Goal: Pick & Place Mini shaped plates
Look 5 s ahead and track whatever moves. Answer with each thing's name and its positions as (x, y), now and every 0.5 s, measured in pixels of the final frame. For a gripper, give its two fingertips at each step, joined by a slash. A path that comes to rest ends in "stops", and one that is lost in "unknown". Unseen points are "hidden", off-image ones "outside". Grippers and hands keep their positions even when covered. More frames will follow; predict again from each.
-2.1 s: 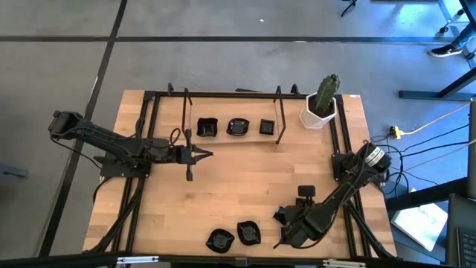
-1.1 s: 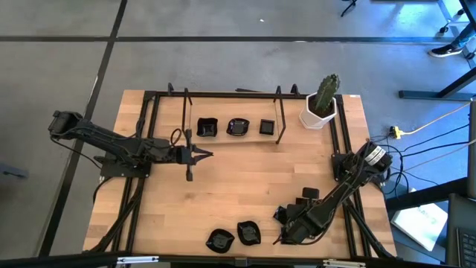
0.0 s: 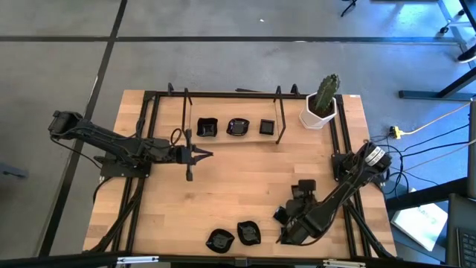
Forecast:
small black square plate: (300, 193) (276, 159) hidden hidden hidden hidden hidden hidden hidden hidden hidden
robot's right gripper: (304, 200)/(304, 200) (275, 169)/(275, 169) (268, 136)/(268, 136) (268, 129)/(268, 128) (269, 128)/(269, 127) (269, 128)/(269, 128) (270, 128)/(270, 128) (269, 133)/(270, 130) (250, 132)/(250, 128) (259, 175)/(259, 175) (281, 183)/(281, 182)

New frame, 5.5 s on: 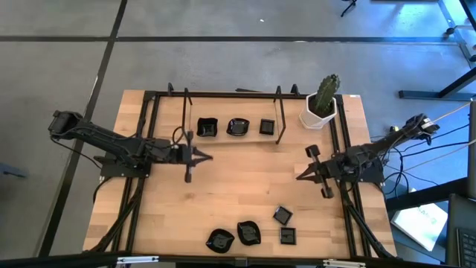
black leaf-shaped plate: (220, 240) (220, 240) (220, 240) (220, 240) (220, 240) (220, 240) (219, 240) (223, 214) (234, 159) (239, 123) (238, 123)
robot's left gripper: (213, 156)/(213, 156) (211, 211)/(211, 211) (218, 220)/(217, 223) (222, 226)/(221, 236) (219, 226)/(218, 235) (219, 225)/(218, 234) (218, 227)/(217, 231) (221, 218)/(221, 218) (230, 142)/(230, 142) (236, 117)/(236, 117) (235, 116)/(235, 116)

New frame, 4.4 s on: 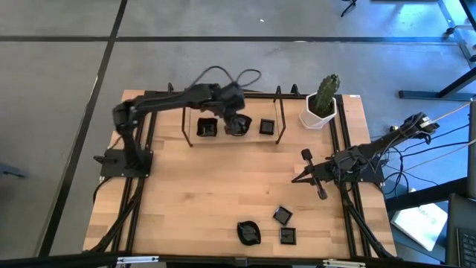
robot's left gripper: (235, 116)/(235, 116) (235, 116)/(235, 116) (236, 116)/(236, 116) (235, 118)/(235, 120) (234, 110)/(236, 117) (249, 146)/(249, 147) (246, 139)/(246, 139) (249, 145)/(249, 145) (233, 145)/(233, 145) (205, 139)/(205, 139) (205, 136)/(205, 136)
robot's right gripper: (292, 183)/(292, 182) (292, 183)/(292, 183) (292, 183)/(292, 183) (292, 183)/(292, 183) (292, 183)/(292, 183) (292, 183)/(292, 183) (292, 183)/(292, 183) (292, 183)/(292, 183) (292, 183)/(292, 183) (291, 183)/(291, 183) (284, 192)/(284, 191)

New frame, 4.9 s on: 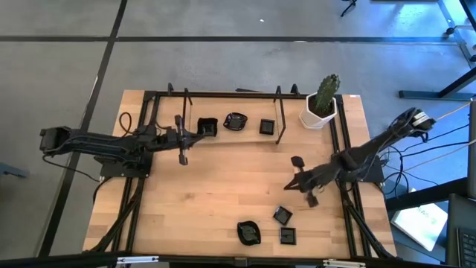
robot's right gripper: (285, 189)/(284, 189) (291, 211)/(291, 211) (298, 228)/(298, 227) (297, 228)/(297, 227) (295, 226)/(295, 225) (290, 221)/(290, 220) (284, 220)/(284, 220) (288, 226)/(288, 225) (291, 228)/(291, 228) (298, 222)/(298, 222) (286, 209)/(286, 208)

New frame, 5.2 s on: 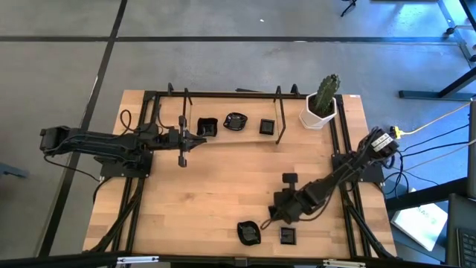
small black square plate: (277, 213) (277, 212) (277, 211) (277, 210) (276, 208) (276, 205) (273, 201) (274, 202) (274, 199) (274, 196) (274, 194)
robot's right gripper: (281, 199)/(281, 199) (277, 192)/(277, 191) (274, 214)/(274, 214) (276, 233)/(276, 232) (275, 223)/(275, 223) (270, 211)/(270, 211) (271, 213)/(270, 210) (274, 213)/(271, 205) (272, 209)/(270, 202) (273, 207)/(272, 200) (275, 205)/(273, 197)

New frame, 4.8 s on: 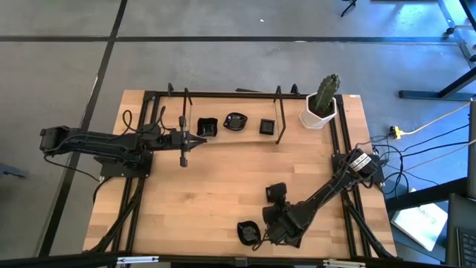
small black square plate: (274, 194) (274, 194) (274, 194) (271, 192) (262, 178) (254, 159) hidden hidden hidden hidden hidden
robot's right gripper: (273, 206)/(272, 199) (275, 204)/(274, 197) (275, 202)/(275, 197) (275, 200)/(275, 199) (267, 188)/(267, 188) (256, 146)/(256, 146) (262, 126)/(262, 126) (269, 127)/(269, 127) stops

